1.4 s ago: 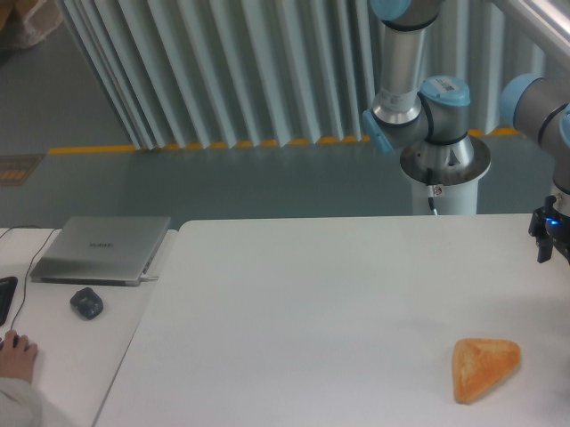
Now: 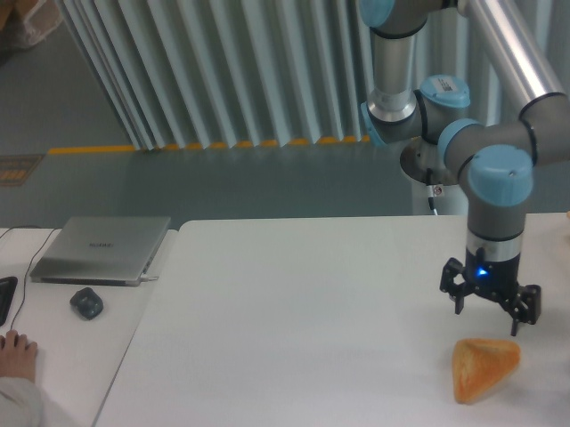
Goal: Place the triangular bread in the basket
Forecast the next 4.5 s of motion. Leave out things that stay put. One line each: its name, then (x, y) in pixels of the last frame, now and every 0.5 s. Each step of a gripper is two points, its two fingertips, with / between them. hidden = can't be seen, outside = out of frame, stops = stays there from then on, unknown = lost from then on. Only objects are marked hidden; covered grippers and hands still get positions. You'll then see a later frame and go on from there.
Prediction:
triangular orange bread: (483, 366) (483, 366) (483, 366) (488, 363) (521, 325) hidden hidden hidden hidden hidden
gripper: (511, 332)/(459, 313) (500, 345)/(450, 325) (503, 366)/(453, 346) (489, 369)/(475, 363) (516, 324)/(516, 324) outside outside outside outside outside

